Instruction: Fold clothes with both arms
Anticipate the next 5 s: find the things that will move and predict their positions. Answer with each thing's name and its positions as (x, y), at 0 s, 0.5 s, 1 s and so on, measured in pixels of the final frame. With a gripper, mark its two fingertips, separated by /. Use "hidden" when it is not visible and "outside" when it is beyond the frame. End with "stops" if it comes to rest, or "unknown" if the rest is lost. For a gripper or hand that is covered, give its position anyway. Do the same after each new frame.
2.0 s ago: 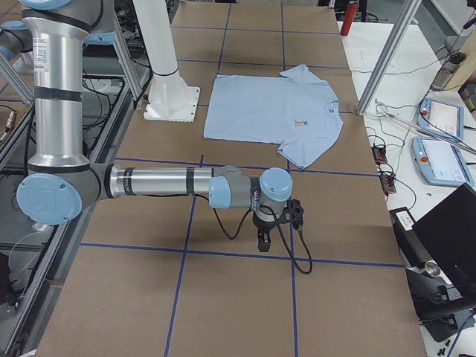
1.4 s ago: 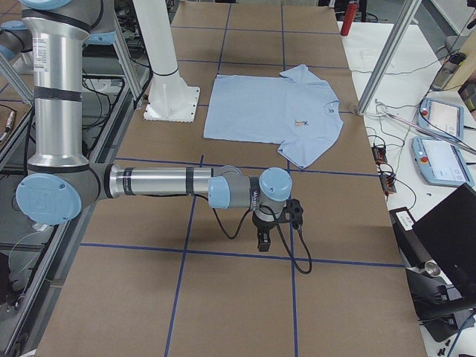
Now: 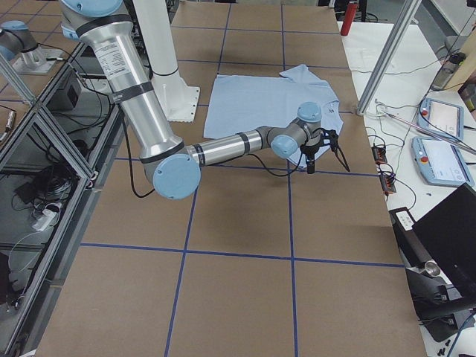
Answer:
robot's left gripper: outside outside outside outside outside outside (274, 4)/(271, 7) (285, 28)/(283, 32) (303, 53)/(305, 58) (305, 61)/(306, 67) (304, 65)/(305, 68)
robot's right gripper: (309, 156)/(310, 173) (313, 154)/(313, 170) (309, 159)/(309, 169) (306, 163)/(305, 163) (305, 133)/(305, 133) (312, 114)/(312, 115) (309, 98)/(307, 105) (295, 88)/(291, 104) (285, 90)/(280, 107) (281, 93)/(277, 110) (281, 94)/(277, 110)

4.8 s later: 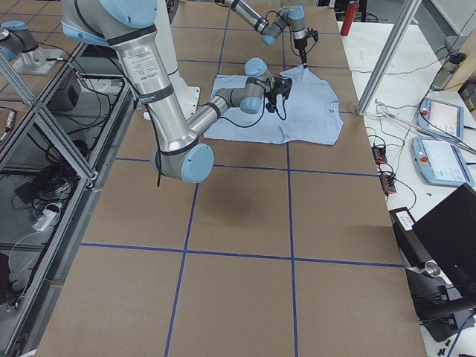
robot's left gripper: (304, 64)/(305, 68) (305, 67)/(305, 67) (303, 69)/(303, 70) (305, 84)/(305, 84) (305, 85)/(307, 86) (286, 75)/(289, 76) (274, 71)/(276, 72) stops
robot's right gripper: (281, 94)/(277, 110) (281, 94)/(277, 111) (281, 94)/(276, 111) (280, 95)/(276, 111) (280, 95)/(275, 111) (265, 105)/(260, 121) (235, 113)/(228, 126) (221, 119)/(212, 130) (217, 128)/(210, 135) (214, 130)/(208, 136) (211, 134)/(205, 139)

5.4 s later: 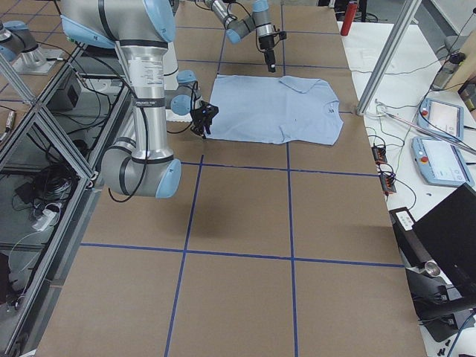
light blue t-shirt: (274, 110) (274, 110) (274, 109) (274, 109) (274, 109) (274, 109) (274, 109) (273, 109) (273, 109) (278, 110) (287, 110)
robot's left gripper: (272, 73)/(274, 73) (271, 72)/(274, 73) (251, 74)/(255, 77) (228, 73)/(231, 77) (223, 74)/(226, 79) (219, 76)/(222, 80) (218, 77)/(220, 80) (218, 76)/(218, 76) (210, 70)/(210, 70) (224, 64)/(224, 64) (271, 60)/(271, 60)
robot's right gripper: (209, 134)/(205, 139) (206, 136)/(206, 136) (206, 129)/(206, 129) (208, 130)/(208, 130) (208, 130)/(208, 131) (208, 131)/(208, 131) (208, 131)/(208, 131) (208, 129)/(208, 130) (201, 127)/(201, 127) (217, 118)/(217, 118) (269, 119)/(269, 119)

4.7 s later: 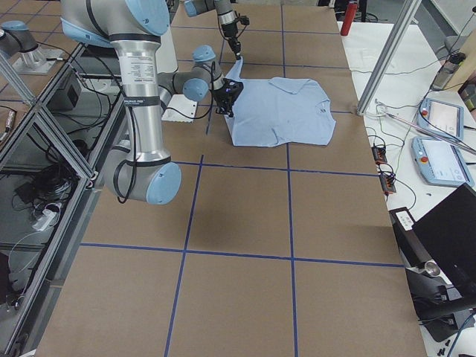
light blue t-shirt: (280, 110) (290, 111) (295, 111) stops
robot's left gripper: (238, 61)/(238, 61) (283, 61)/(284, 62) (304, 71)/(304, 71) (308, 75)/(308, 75) (307, 75)/(308, 75) (308, 73)/(310, 75) (304, 69)/(306, 70) (300, 65)/(302, 66) stops
robot's right gripper: (231, 117)/(231, 117) (285, 122)/(285, 123) (316, 132)/(315, 132) (321, 135)/(321, 135) (323, 136)/(323, 137) (321, 130)/(319, 135) (300, 128)/(296, 138) (280, 132)/(273, 143) (274, 132)/(267, 143) (272, 137)/(266, 146) (269, 141)/(268, 142)

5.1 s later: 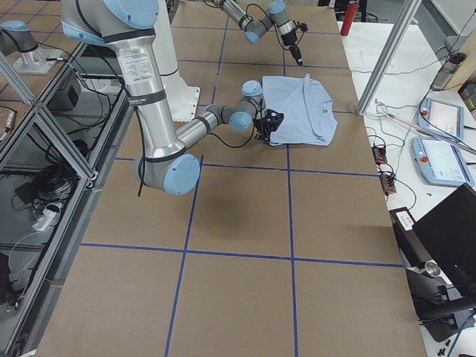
light blue t-shirt: (297, 112) (276, 119) (255, 127) (233, 135) (231, 135) (231, 135) (231, 135) (231, 135) (236, 132) (244, 126) (259, 118)
robot's left gripper: (300, 65)/(302, 66) (300, 64)/(302, 65) (298, 64)/(300, 65) (288, 69)/(290, 69) (249, 79)/(253, 81) (237, 89)/(240, 92) (238, 91)/(241, 93) (240, 92)/(243, 94) (242, 93)/(243, 94) (258, 81)/(258, 81) (289, 80)/(289, 80)
robot's right gripper: (268, 141)/(268, 141) (245, 136)/(245, 136) (195, 127)/(195, 128) (179, 134)/(173, 141) (217, 123)/(205, 136) (249, 121)/(236, 135) (251, 124)/(238, 137) (250, 125)/(237, 138) (250, 126)/(237, 139) (252, 126)/(239, 139) (258, 120)/(246, 134)

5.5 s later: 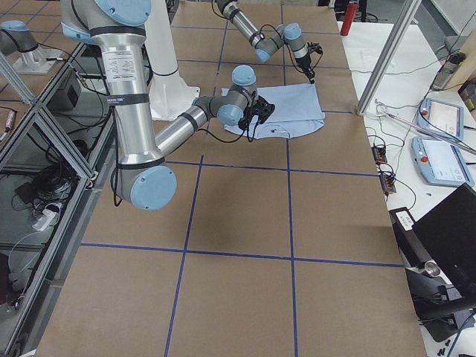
robot's left gripper: (313, 83)/(313, 83) (316, 88)/(316, 88) (319, 86)/(319, 86) (320, 85)/(322, 87) (313, 81)/(315, 83) (310, 80)/(312, 82) (310, 80)/(312, 82) (310, 79)/(312, 81) (310, 79)/(312, 81) (309, 78)/(312, 80) (302, 73)/(304, 75)
robot's right gripper: (260, 115)/(248, 129) (256, 111)/(245, 125) (255, 107)/(245, 121) (254, 105)/(247, 120) (246, 106)/(246, 117) (243, 107)/(246, 114) (242, 113)/(246, 118) (240, 117)/(244, 122) (241, 130)/(247, 135) (245, 129)/(251, 135) (259, 115)/(264, 122)

